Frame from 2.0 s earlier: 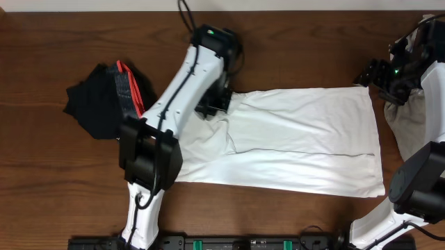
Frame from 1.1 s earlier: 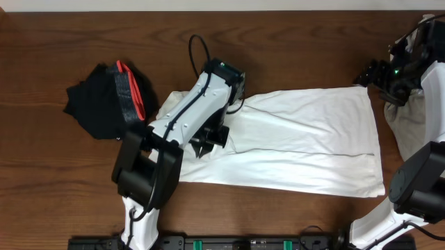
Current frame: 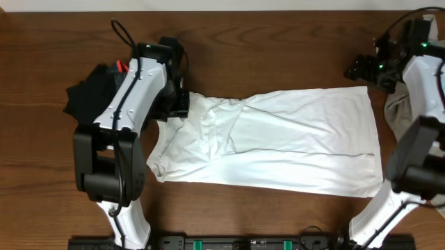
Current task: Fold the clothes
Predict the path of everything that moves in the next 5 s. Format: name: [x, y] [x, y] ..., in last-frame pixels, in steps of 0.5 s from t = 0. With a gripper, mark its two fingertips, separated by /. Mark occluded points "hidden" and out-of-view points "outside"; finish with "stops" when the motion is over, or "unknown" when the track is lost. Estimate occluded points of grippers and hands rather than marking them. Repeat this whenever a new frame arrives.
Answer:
white t-shirt: [275, 141] [275, 141] [275, 141] [272, 142] [269, 145] stops
robot's left gripper: [169, 119]/[183, 118] [160, 102]/[181, 103] [154, 98]/[178, 101] [148, 104]/[173, 107] [134, 122]/[162, 123] [179, 113]/[202, 119] [205, 107]/[224, 115] [209, 109]/[225, 115] [213, 110]/[217, 112] [201, 106]/[218, 114] [207, 105]/[224, 113]
robot's right gripper: [345, 74]/[369, 83] [348, 78]/[367, 86] [356, 95]/[356, 95] [369, 93]/[369, 93] [379, 122]/[379, 122] [381, 121]/[381, 121] [380, 121]/[380, 121] [380, 119]/[380, 119] stops

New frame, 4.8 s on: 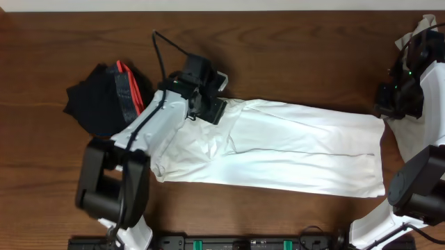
white t-shirt: [268, 147] [268, 147] [268, 147] [268, 147] [268, 147] [268, 147] [269, 148] [268, 152] [267, 157] stops
robot's left gripper: [206, 104]/[223, 112] [209, 108]/[222, 114] [214, 114]/[216, 114] [207, 102]/[216, 107] [211, 101]/[224, 108] [216, 108]/[225, 112] [217, 116]/[218, 117] [207, 121]/[208, 121] [207, 142]/[211, 145] [196, 132]/[213, 141] [216, 138]/[233, 149]
robot's right gripper: [380, 116]/[380, 116] [380, 116]/[380, 116] [380, 116]/[380, 116] [380, 116]/[380, 116] [380, 115]/[380, 115] [380, 115]/[380, 115] [380, 115]/[380, 115] [380, 116]/[380, 116] [379, 124]/[382, 125] [367, 115]/[381, 120] [339, 123]/[352, 129]

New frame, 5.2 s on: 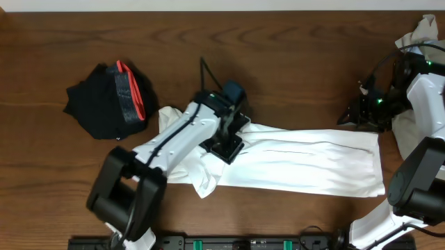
robot's left gripper: [219, 148]/[235, 159] [229, 153]/[229, 153] [246, 176]/[256, 185] [224, 167]/[235, 174] [180, 137]/[193, 138] [174, 138]/[184, 139] [176, 119]/[177, 119] [170, 105]/[170, 105] [156, 110]/[180, 114] [205, 144]/[221, 149] [219, 153]/[222, 155]

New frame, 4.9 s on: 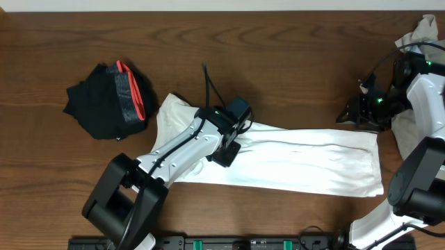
robot's left gripper: [216, 151]/[228, 158] [226, 156]/[227, 156] [222, 159]/[237, 169] [174, 135]/[198, 139] [176, 117]/[200, 120] [179, 122]/[202, 125] [175, 122]/[198, 124] [175, 120]/[193, 121] [181, 120]/[182, 120] [171, 123]/[187, 124] [159, 103]/[188, 105]
robot's right gripper: [337, 121]/[351, 127] [337, 121]/[351, 127] [337, 121]/[352, 127] [343, 122]/[365, 130] [371, 137]/[386, 147] [360, 150]/[368, 156] [364, 155]/[364, 155] [368, 155]/[368, 155] [376, 151]/[376, 151] [374, 144]/[386, 157] [371, 146]/[387, 160]

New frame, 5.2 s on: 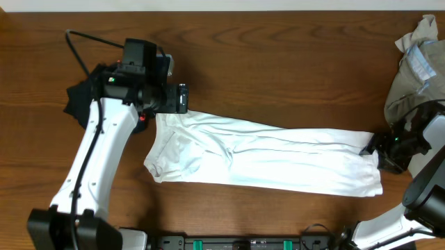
white t-shirt: [261, 154] [261, 154] [270, 150] [278, 146] [272, 146] [262, 146] [252, 147] [244, 149] [236, 152] [230, 154] [234, 154]
robot's left gripper: [155, 98]/[186, 100] [153, 97]/[185, 99] [153, 99]/[185, 101] [151, 98]/[184, 100] [141, 91]/[177, 94] [141, 91]/[177, 94] [141, 95]/[177, 98] [138, 122]/[170, 117] [142, 128]/[173, 121] [142, 130]/[176, 122] [143, 130]/[177, 122]
robot's right gripper: [361, 153]/[378, 166] [365, 160]/[370, 164] [384, 140]/[384, 140] [378, 121]/[378, 121] [292, 113]/[292, 113] [245, 134]/[250, 133] [258, 126]/[261, 126] [256, 151]/[256, 151] [236, 170]/[236, 170] [278, 152]/[278, 152] [298, 156]/[300, 156]

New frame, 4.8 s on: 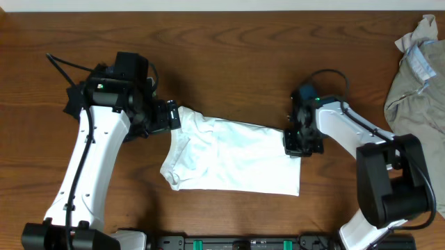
white t-shirt: [232, 154] [238, 153] [238, 153] [238, 153] [243, 157] [225, 148] [234, 150] [244, 151] [245, 151] [245, 151] [250, 150]
robot's left gripper: [142, 130]/[176, 122] [153, 132]/[185, 124] [168, 145]/[196, 141] [180, 140]/[205, 139] [201, 160]/[207, 159] [195, 137]/[196, 137] [226, 150]/[227, 150] [257, 149]/[260, 150] [261, 147]/[280, 156] [237, 125]/[239, 126] [281, 135]/[282, 135]
robot's right gripper: [292, 156]/[293, 156] [289, 149]/[298, 150] [292, 126]/[307, 124] [293, 129]/[307, 127] [294, 129]/[307, 128] [295, 129]/[309, 128] [301, 128]/[316, 127] [310, 127]/[325, 128] [309, 129]/[325, 130] stops

